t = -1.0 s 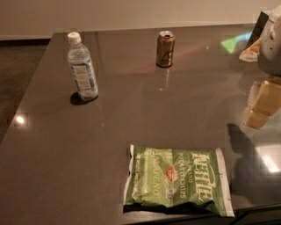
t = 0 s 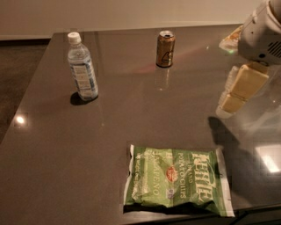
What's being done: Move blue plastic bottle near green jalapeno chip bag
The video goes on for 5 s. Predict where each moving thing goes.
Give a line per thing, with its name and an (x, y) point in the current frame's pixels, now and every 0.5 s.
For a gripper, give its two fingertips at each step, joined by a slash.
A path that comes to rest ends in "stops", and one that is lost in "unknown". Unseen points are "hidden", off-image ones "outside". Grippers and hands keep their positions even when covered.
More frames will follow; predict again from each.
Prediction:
robot gripper: (222, 114)/(222, 45) (193, 101)/(199, 38) (163, 92)/(176, 33) (136, 86)/(153, 31) (113, 84)/(134, 32) (94, 83)/(117, 35) (79, 80)/(104, 37) (65, 77)/(91, 39) (58, 73)/(83, 37) (61, 67)/(76, 46) (64, 64)/(76, 48)

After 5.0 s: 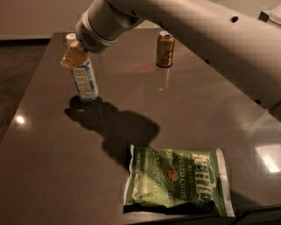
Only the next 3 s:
clear plastic bottle with blue label: (82, 69) (99, 69) (121, 73) (140, 78) (155, 85) (161, 93) (162, 99)
robot gripper: (64, 64)/(76, 48) (82, 64)/(93, 47) (107, 68)/(115, 50) (128, 73)/(135, 54) (144, 80)/(150, 60) (149, 89)/(156, 68) (149, 98)/(156, 76)

